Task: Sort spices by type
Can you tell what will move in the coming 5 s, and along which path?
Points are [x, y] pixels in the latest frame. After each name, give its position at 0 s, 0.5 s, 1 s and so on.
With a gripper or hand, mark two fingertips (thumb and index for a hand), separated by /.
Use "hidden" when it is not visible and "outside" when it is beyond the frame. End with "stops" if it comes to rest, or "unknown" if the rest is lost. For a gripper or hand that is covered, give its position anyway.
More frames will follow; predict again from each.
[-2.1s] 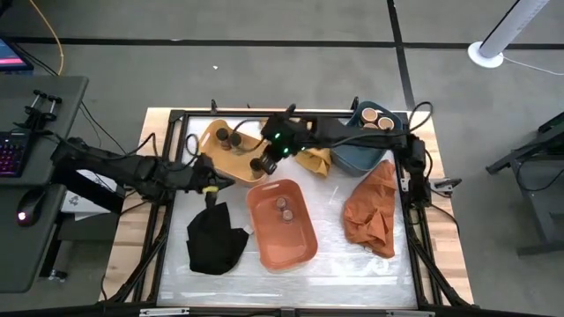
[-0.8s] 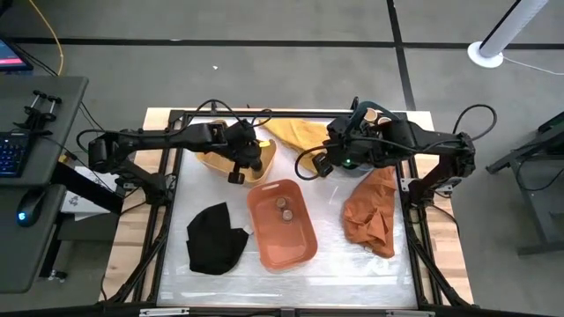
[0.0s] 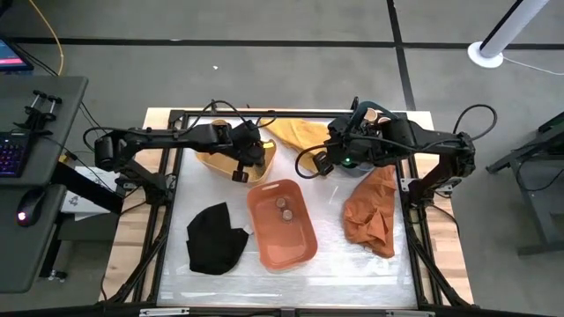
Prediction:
black-lidded green spice jar: [259, 164] [256, 157] [252, 151] [250, 149] stops
robot's left gripper: [258, 162]/[258, 162] [254, 153]/[254, 153] [248, 145]/[248, 145] [244, 145]/[244, 145] [244, 144]/[244, 144] [247, 151]/[247, 151] [239, 151]/[239, 151] [226, 168]/[226, 168] [216, 175]/[216, 175] stops
robot's right gripper: [325, 143]/[325, 143] [325, 143]/[325, 143] [325, 143]/[325, 143] [325, 143]/[325, 143] [325, 143]/[325, 143] [326, 143]/[326, 143] [338, 148]/[338, 148] [346, 150]/[346, 150] [342, 172]/[342, 172] [335, 194]/[335, 194] [352, 182]/[352, 182]

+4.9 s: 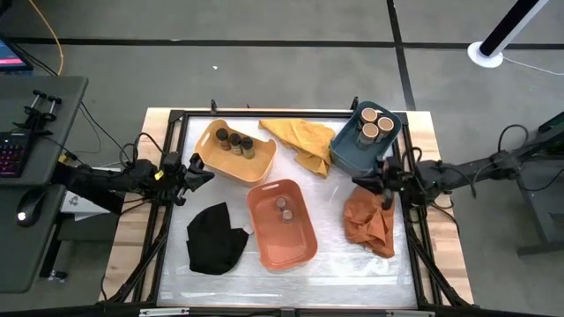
robot's left gripper: [215, 176]/[215, 176] [215, 176]/[215, 176] [215, 176]/[215, 176] [215, 176]/[215, 176] [215, 177]/[215, 177] [216, 176]/[216, 176] [216, 163]/[216, 163] [214, 149]/[214, 149] [215, 153]/[215, 153] [222, 186]/[222, 186] [222, 184]/[222, 184]

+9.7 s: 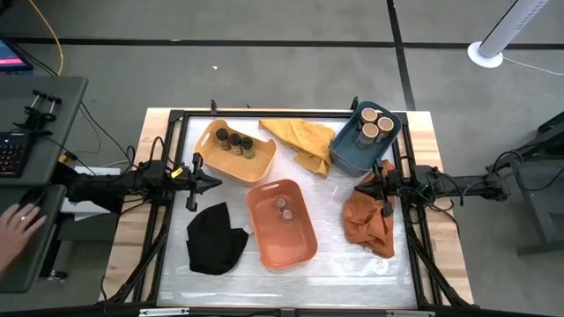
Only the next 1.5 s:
human hand: [1, 222]/[17, 205] [10, 214]/[26, 194] stops

